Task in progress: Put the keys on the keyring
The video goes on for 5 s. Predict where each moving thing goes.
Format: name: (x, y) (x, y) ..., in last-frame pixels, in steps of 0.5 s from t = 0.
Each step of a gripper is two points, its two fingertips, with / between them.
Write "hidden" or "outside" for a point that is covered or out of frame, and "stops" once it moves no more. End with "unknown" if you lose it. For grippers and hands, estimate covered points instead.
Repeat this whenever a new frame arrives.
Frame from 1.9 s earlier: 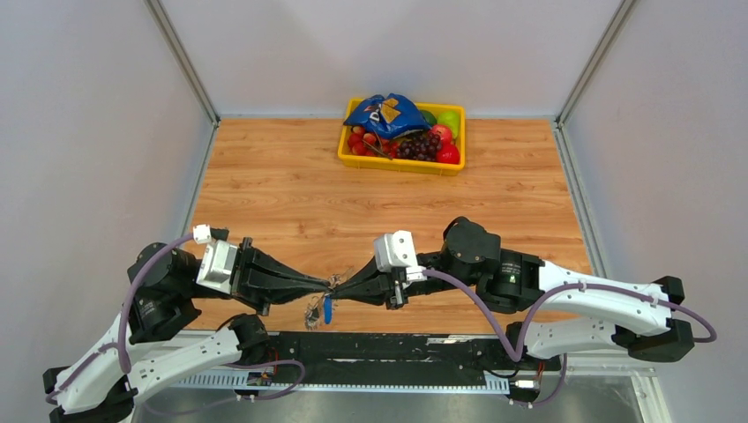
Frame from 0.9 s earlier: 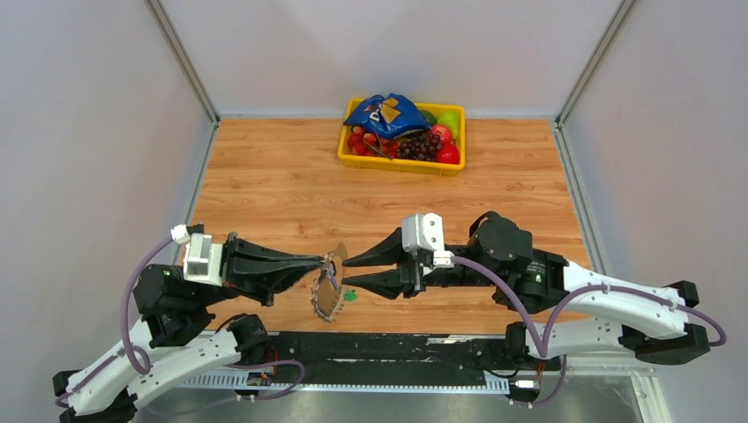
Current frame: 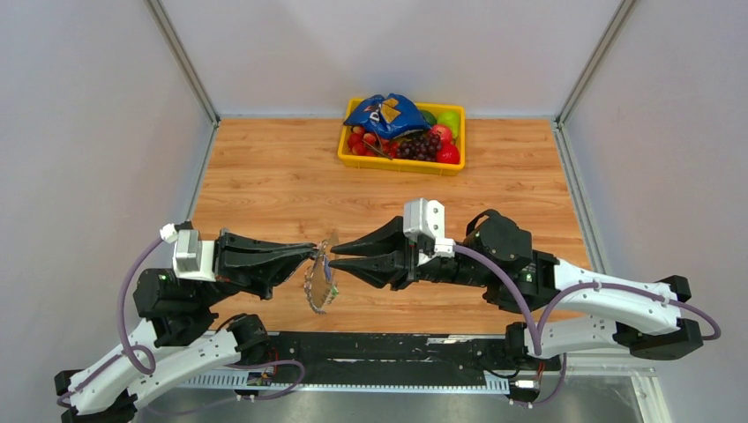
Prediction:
metal keyring with tagged keys: (320, 278) (322, 279) (319, 279) (318, 281) (322, 287) (332, 312) (330, 329) (331, 323) stops
robot's left gripper: (315, 246)/(315, 246) (313, 246)/(313, 246) (311, 246)/(311, 246) (309, 246)/(309, 246) (309, 252)/(310, 261) (311, 280)/(311, 291) (326, 294)/(325, 304) (328, 299)/(327, 309) (328, 300)/(327, 308) (327, 303)/(327, 303) (327, 298)/(327, 298)
robot's right gripper: (329, 260)/(331, 250) (322, 258)/(324, 248) (315, 259)/(316, 251) (313, 255)/(313, 255) (318, 264)/(318, 264) (332, 294)/(332, 294) (335, 311)/(335, 311) (331, 305)/(331, 305) (328, 305)/(328, 305) (329, 305)/(329, 305) (338, 301)/(339, 290)

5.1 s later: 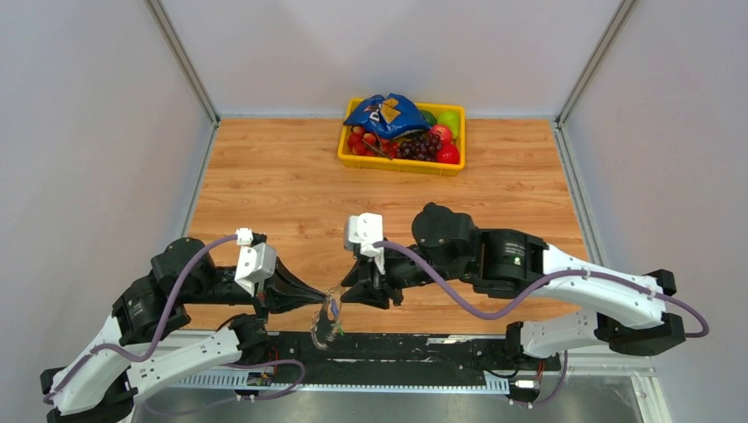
metal keyring with tagged keys: (328, 318) (328, 317) (328, 315) (330, 314) (325, 315) (321, 318) (326, 311) (334, 278) (338, 266) (340, 260) (338, 253)
robot's left gripper: (326, 298)/(326, 298) (325, 296)/(325, 296) (324, 295)/(324, 295) (323, 295)/(323, 295) (323, 296)/(323, 296) (323, 297)/(323, 297) (322, 288)/(322, 288) (322, 250)/(322, 250) (328, 236)/(328, 236) stops
robot's right gripper: (341, 297)/(342, 286) (334, 293)/(335, 281) (332, 297)/(332, 288) (329, 297)/(329, 296) (327, 303)/(327, 303) (324, 303)/(324, 302) (354, 301)/(356, 270) (355, 301)/(362, 269) (341, 289)/(352, 252) (324, 285)/(334, 251) (330, 257)/(339, 242)

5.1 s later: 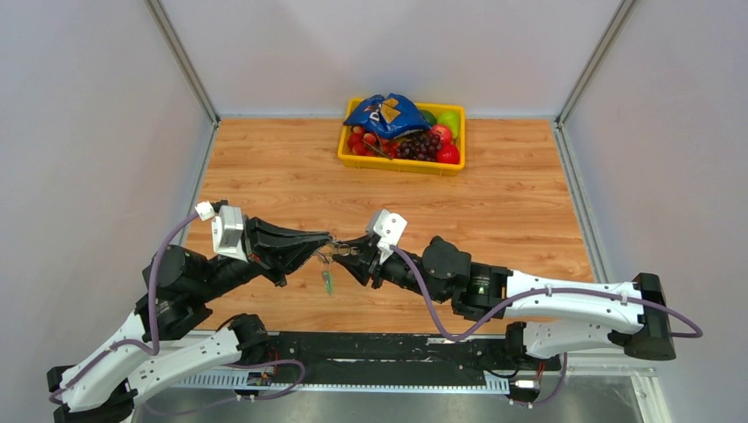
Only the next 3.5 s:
metal keyring with tagged keys: (338, 251) (335, 256) (331, 262) (351, 237) (373, 238) (387, 237) (392, 238) (395, 238)
robot's left gripper: (331, 235)/(331, 235) (329, 229)/(331, 233) (314, 208)/(324, 223) (279, 199)/(294, 206) (260, 209)/(275, 213) (259, 215)/(279, 219) (256, 215)/(282, 220) (260, 211)/(295, 219)
robot's right gripper: (334, 254)/(340, 244) (337, 258)/(340, 251) (340, 261)/(343, 253) (359, 233)/(364, 228) (380, 223)/(385, 221) (385, 220)/(390, 219) (393, 212)/(418, 210) (418, 187)/(451, 184)

